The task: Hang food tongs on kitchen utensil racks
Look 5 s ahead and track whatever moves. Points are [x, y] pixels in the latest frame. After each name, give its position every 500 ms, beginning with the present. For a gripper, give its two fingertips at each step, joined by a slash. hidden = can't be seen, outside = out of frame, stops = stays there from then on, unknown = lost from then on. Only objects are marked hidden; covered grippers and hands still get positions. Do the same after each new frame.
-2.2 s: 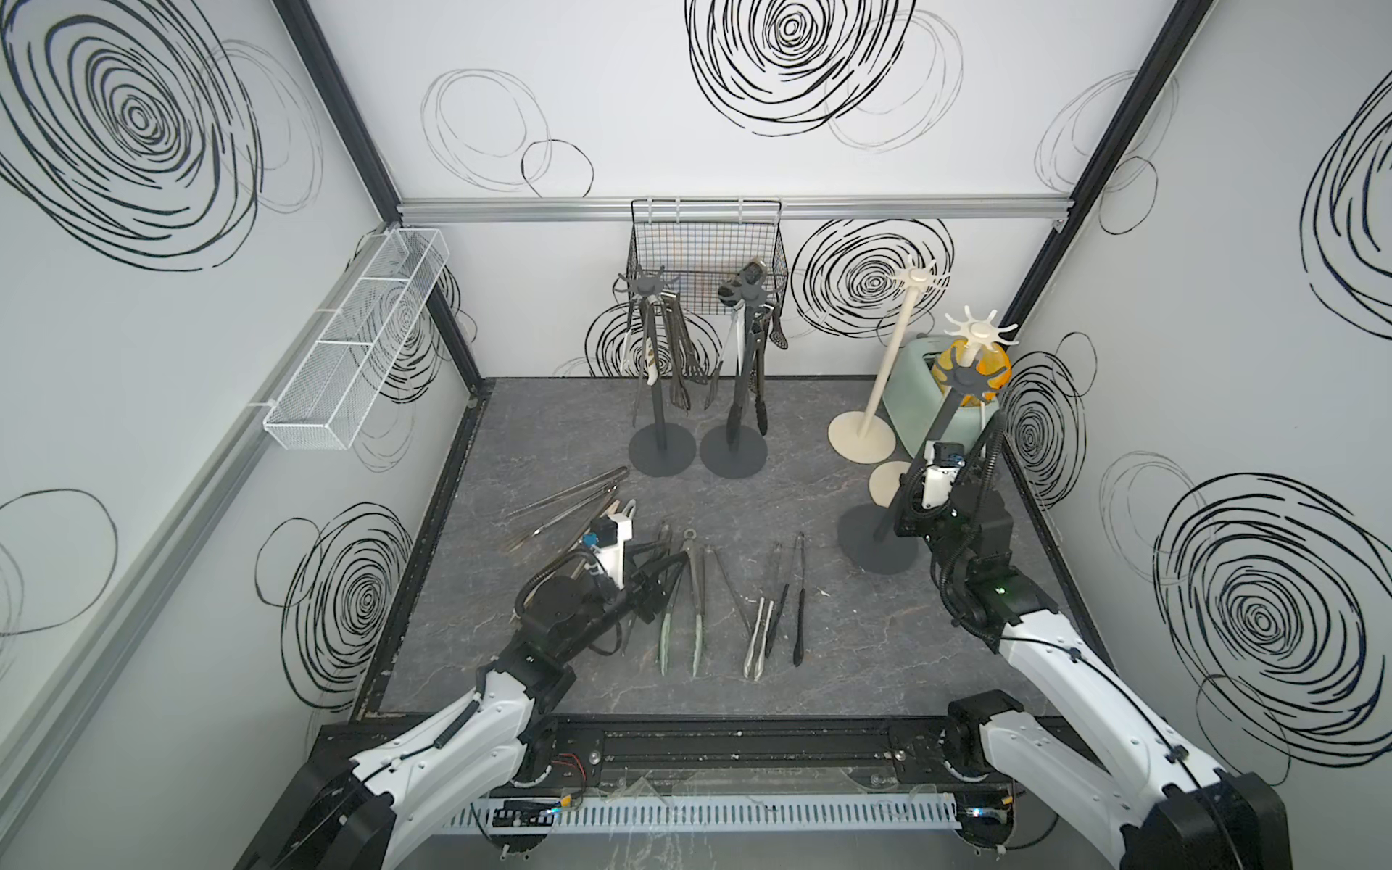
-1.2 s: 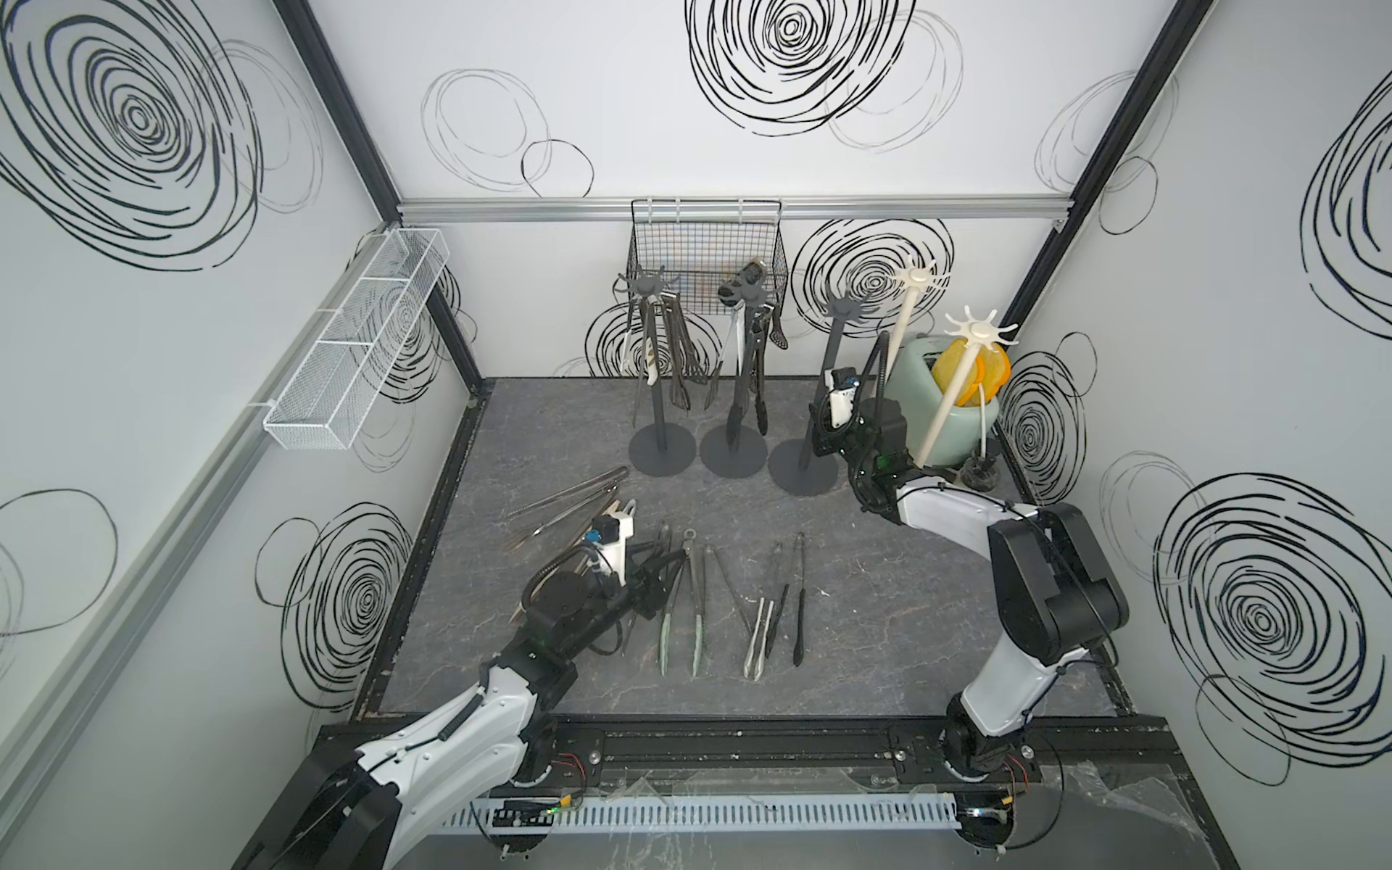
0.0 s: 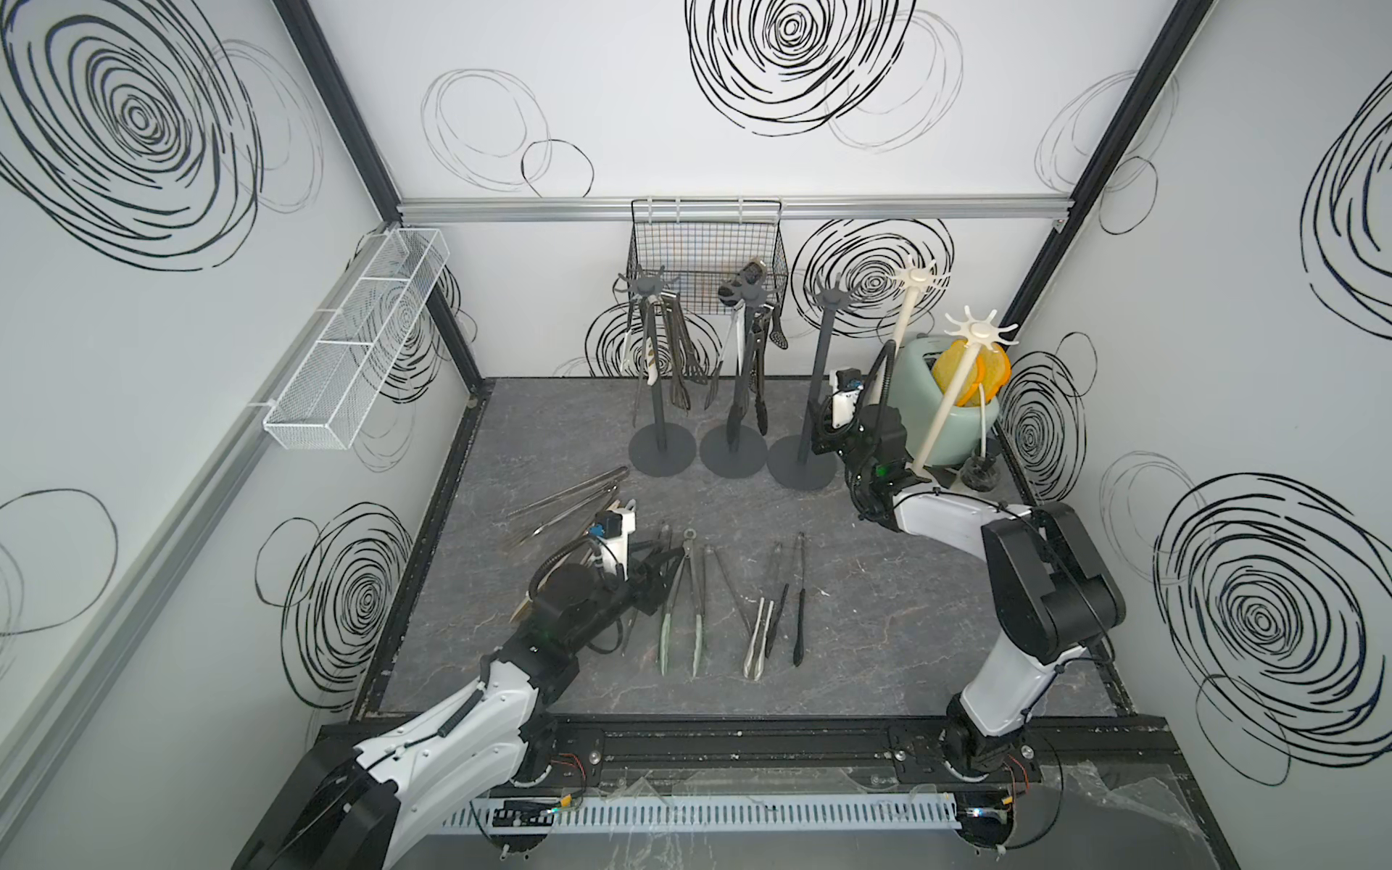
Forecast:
white-handled tongs: [598, 568] [598, 568] [598, 568] [598, 568] [598, 568] [600, 570] [610, 559] [654, 514] [735, 431] [772, 370] [797, 343]
robot's left gripper: [663, 542]/[682, 550] [643, 512]/[666, 514] [576, 488]/[594, 485] [614, 555]/[633, 555] [608, 561]/[629, 561] [618, 567]/[625, 567] [632, 561]/[634, 562] [650, 505]/[653, 505] [748, 439]/[751, 441] [806, 369]/[808, 370] [815, 353]/[817, 354]
robot's right gripper: [809, 401]/[827, 398] [819, 403]/[845, 399] [823, 449]/[847, 445] [818, 496]/[839, 492] [819, 502]/[841, 500] [821, 505]/[843, 503] [826, 504]/[849, 502] [842, 497]/[866, 496] [854, 493]/[876, 492] stops

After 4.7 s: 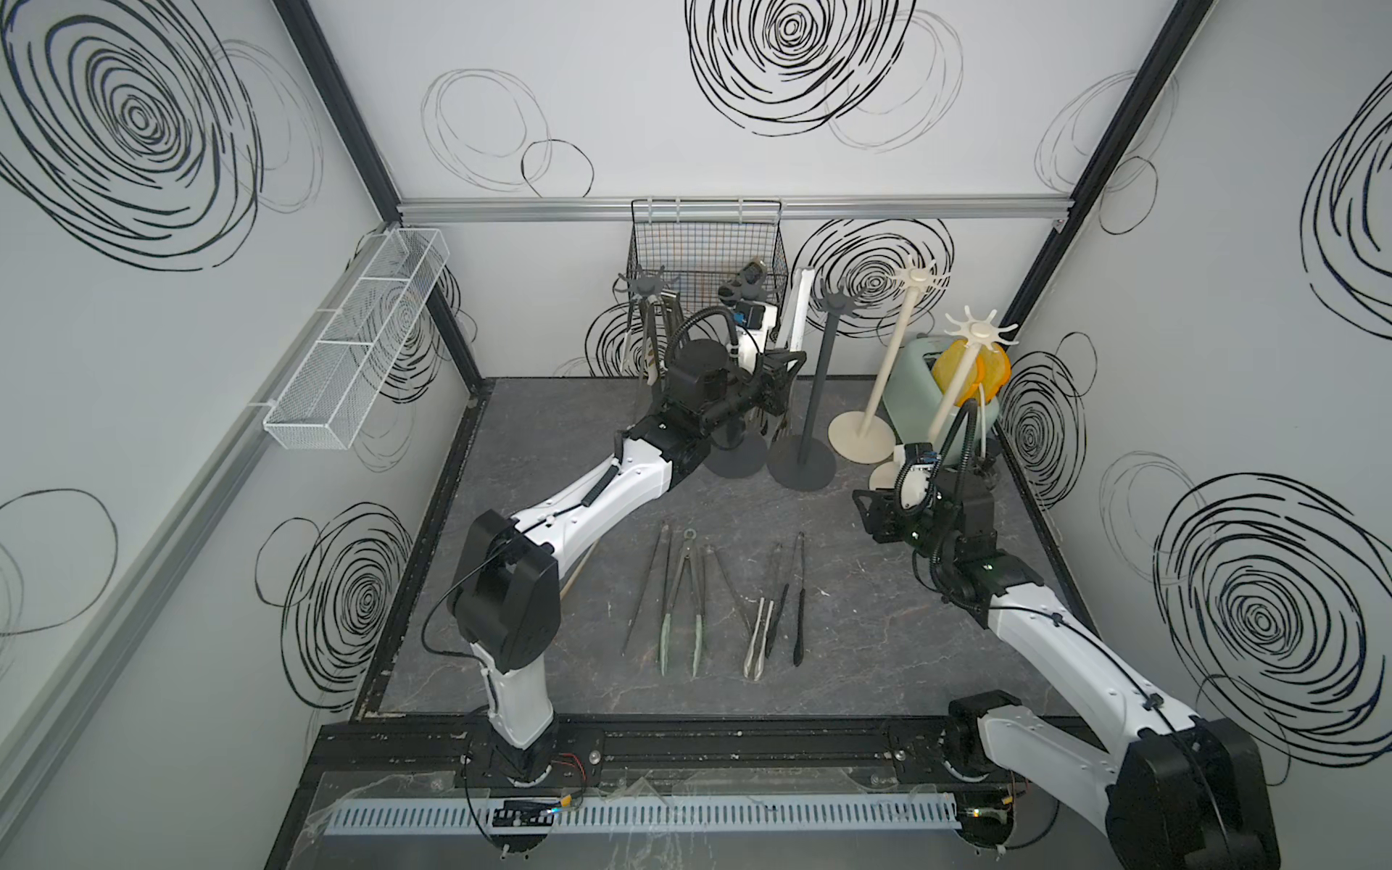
white-handled tongs: [787, 346] [803, 342] [806, 346] [808, 356] [809, 364] stops
robot's left gripper: [806, 356]/[808, 357] [818, 351]/[820, 352] [817, 358]/[819, 359] [820, 363]/[823, 364] [818, 379]/[821, 380] [817, 381]/[821, 383] [815, 392]/[820, 395] [794, 423]/[808, 431] [742, 454]/[760, 463] [686, 493]/[707, 500] [687, 500]/[708, 508]
robot's right gripper: [853, 494]/[874, 492] [853, 494]/[875, 493] [853, 494]/[874, 493] [853, 495]/[874, 493] [852, 495]/[873, 494] [852, 496]/[872, 494] [852, 496]/[873, 495] [839, 508]/[862, 506] [800, 554]/[827, 554] [791, 597]/[819, 598] [800, 601]/[812, 602]

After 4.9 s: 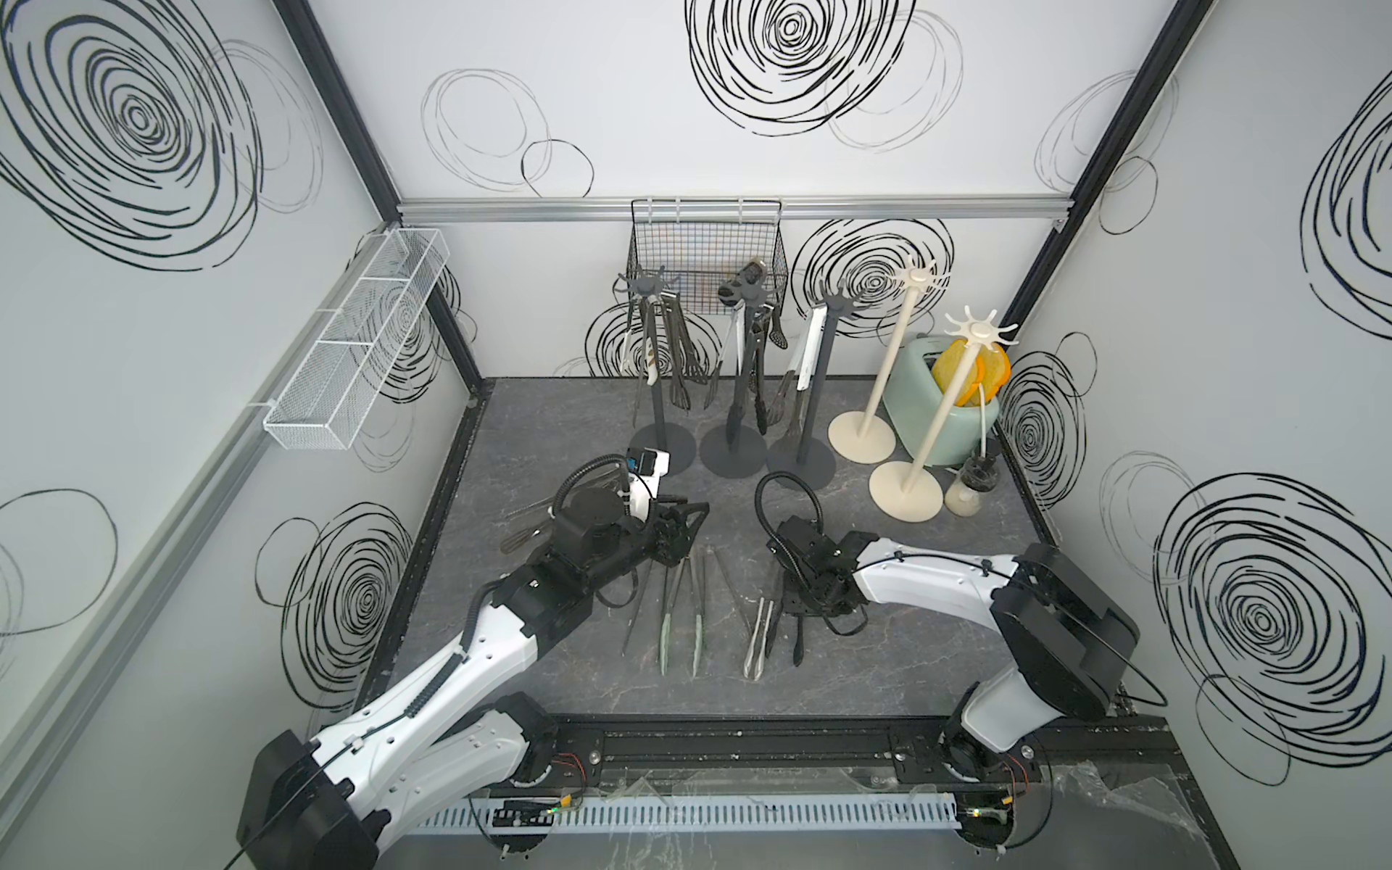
black-tipped tongs: [792, 600] [798, 598] [840, 529] [870, 438] [868, 389] [857, 361] [848, 374] stops
robot's left gripper: [687, 500]/[707, 508] [687, 500]/[707, 508] [689, 506]/[708, 513] [694, 507]/[712, 515] [694, 506]/[712, 514] [696, 506]/[714, 514] [697, 506]/[715, 514] [699, 507]/[717, 515] [700, 507]/[718, 515] [699, 508]/[717, 517] [647, 517]/[672, 519]
robot's right gripper: [796, 602]/[813, 602] [809, 597]/[812, 597] [845, 526]/[848, 526] [885, 427]/[888, 427] [877, 371]/[879, 371] [861, 355]/[864, 354] [852, 371]/[854, 370] [848, 380]/[851, 379] [847, 384]/[850, 383] [841, 393]/[853, 388] [842, 415]/[867, 409]

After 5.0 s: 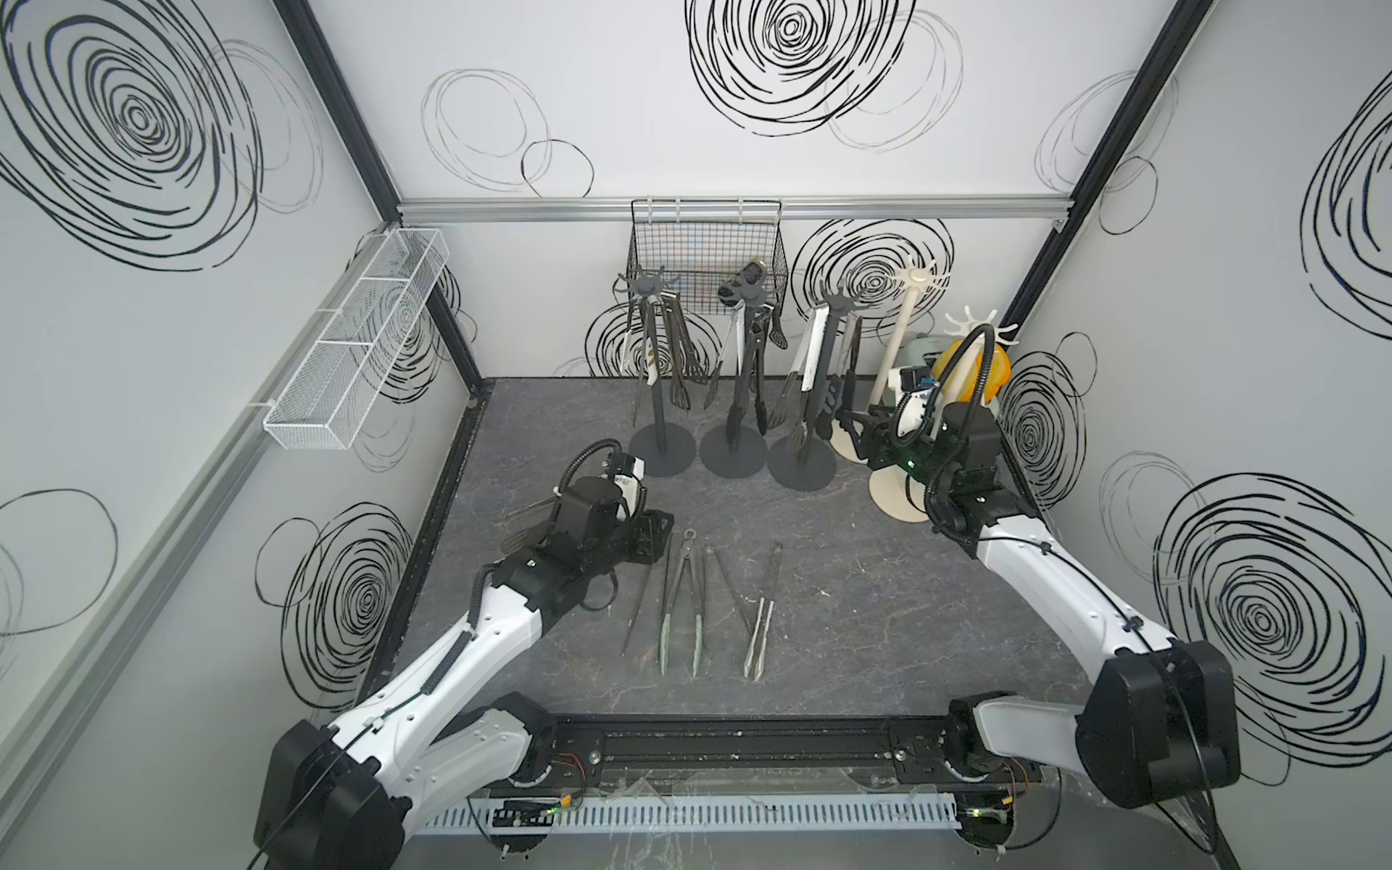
gold tongs: [565, 568] [565, 568] [565, 568] [569, 568] [580, 560] [586, 542] [633, 501] [716, 447] [800, 393] [829, 366] [833, 350]
robot's left gripper: [647, 517]/[672, 519] [594, 534]/[623, 533] [572, 557]/[598, 559] [584, 562]/[596, 563] [599, 558]/[603, 559] [606, 524]/[609, 524] [610, 484]/[614, 484] [734, 421]/[738, 422] [813, 379]/[817, 380] [843, 357]/[846, 358] [840, 348]/[843, 350]
robot's right gripper: [842, 415]/[867, 409] [834, 478]/[861, 470] [835, 502]/[862, 494] [837, 503]/[864, 496] [839, 502]/[866, 495] [841, 501]/[869, 495] [843, 493]/[871, 487] stops

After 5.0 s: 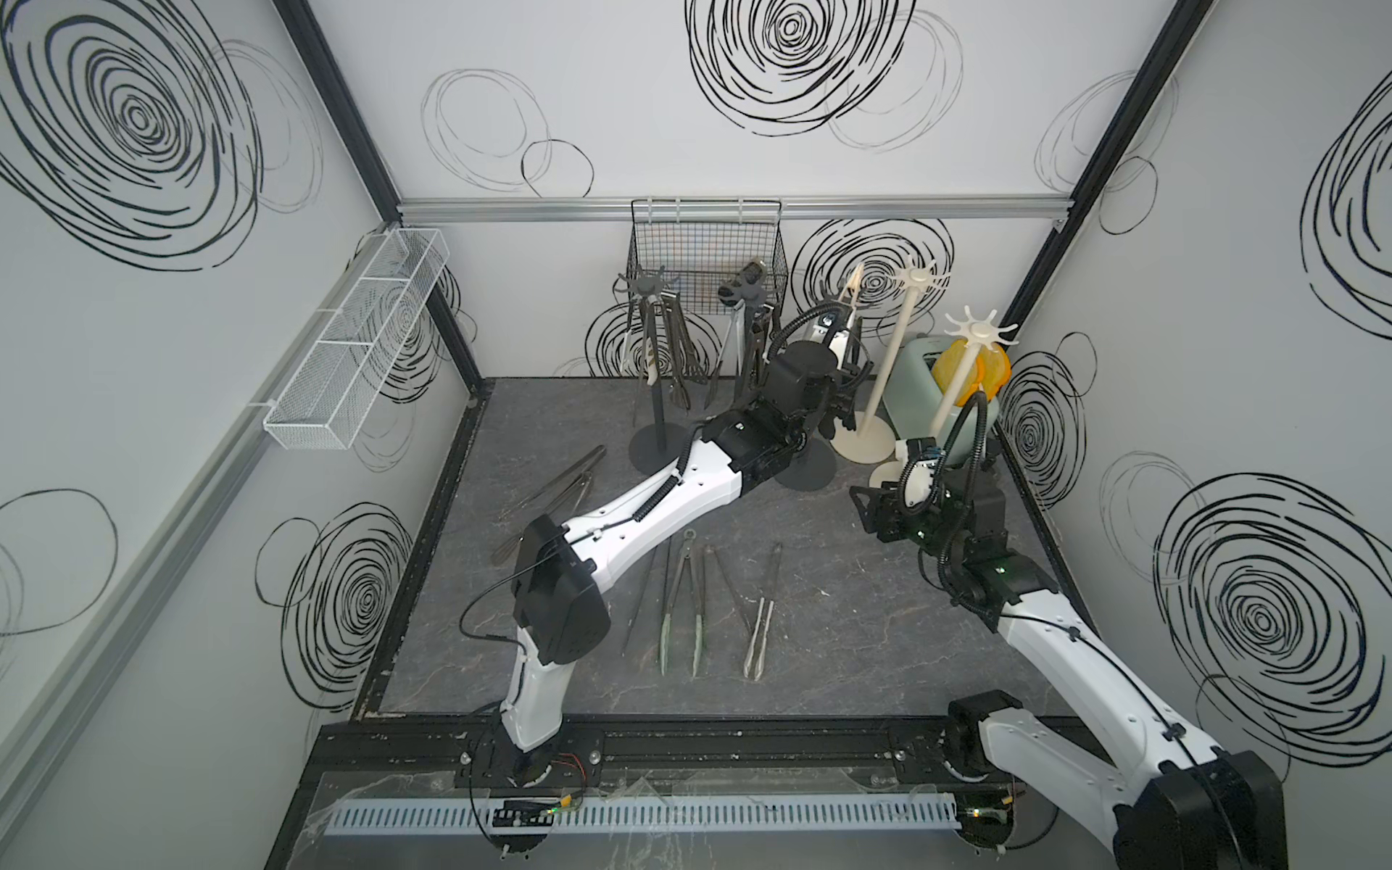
gold tongs: [833, 350] [833, 359] [829, 363] [825, 369] stops
robot's left gripper: [840, 348]/[843, 350] [838, 354]/[842, 355] [834, 360]/[838, 362] [828, 371]/[833, 373] [822, 384]/[837, 390] [808, 424]/[831, 435] [757, 485]/[783, 502] [740, 491]/[763, 508] [730, 491]/[753, 507] [725, 495]/[747, 511] [714, 497]/[737, 512]
robot's right gripper: [851, 490]/[880, 486] [852, 492]/[881, 487] [851, 493]/[881, 489] [850, 494]/[879, 490] [851, 494]/[880, 490] [869, 491]/[905, 491] [915, 470]/[963, 482] [919, 423]/[968, 433] [927, 405]/[968, 414] [939, 408]/[947, 410] [922, 420]/[931, 421]

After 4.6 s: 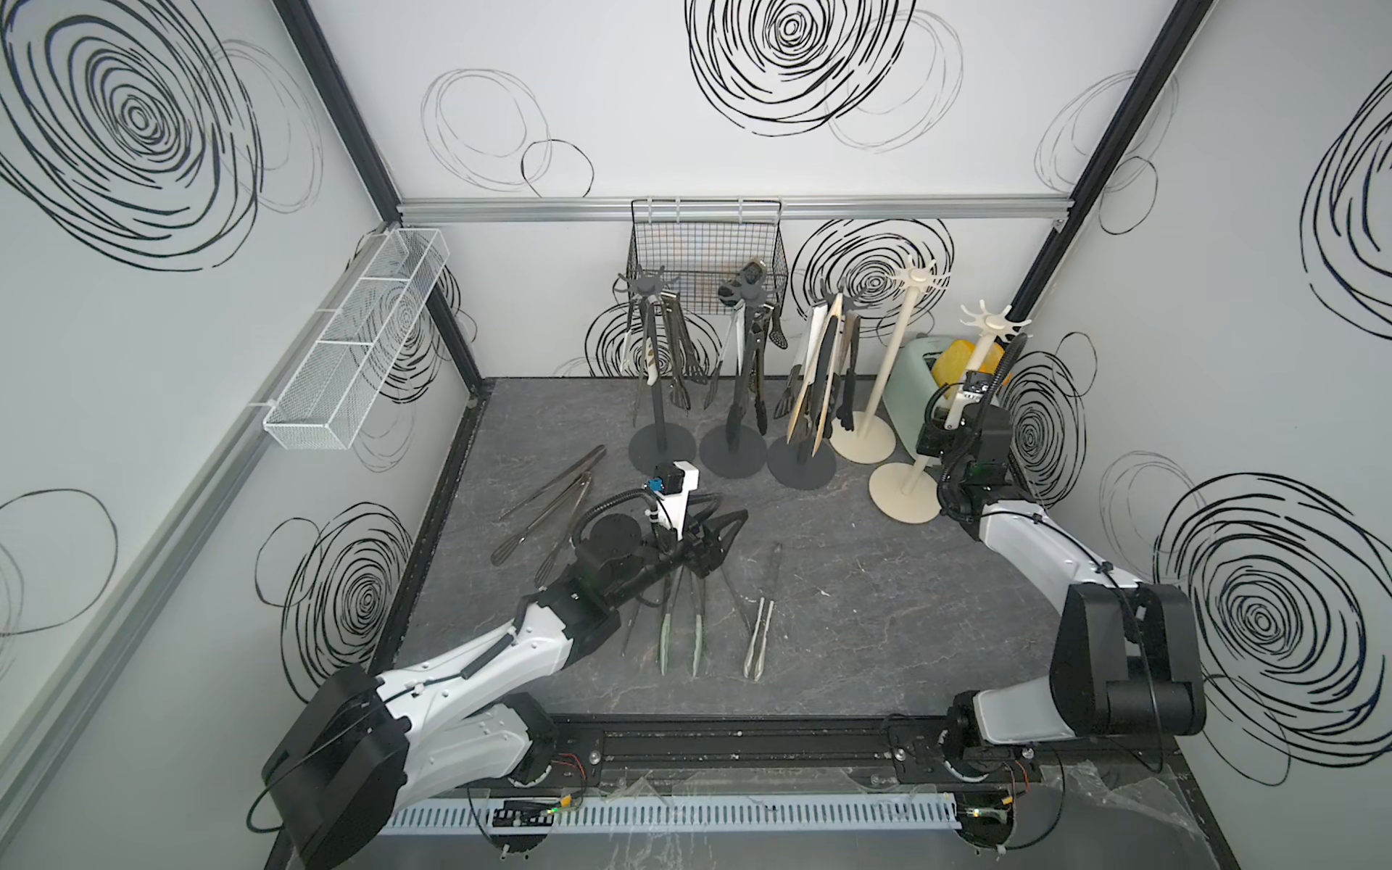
cream utensil rack: [944, 418] [903, 429] [862, 440] [801, 437] [737, 431] [700, 430] stops
robot's left gripper: [723, 496]/[745, 512] [709, 498]/[732, 512] [670, 498]/[695, 506] [650, 508]/[674, 513] [645, 511]/[670, 515] stops
robot's right gripper: [938, 409]/[948, 411] [912, 428]/[922, 428] [855, 436]/[864, 433] [753, 432]/[761, 427] [698, 430]/[706, 424] [686, 429]/[694, 424] stops

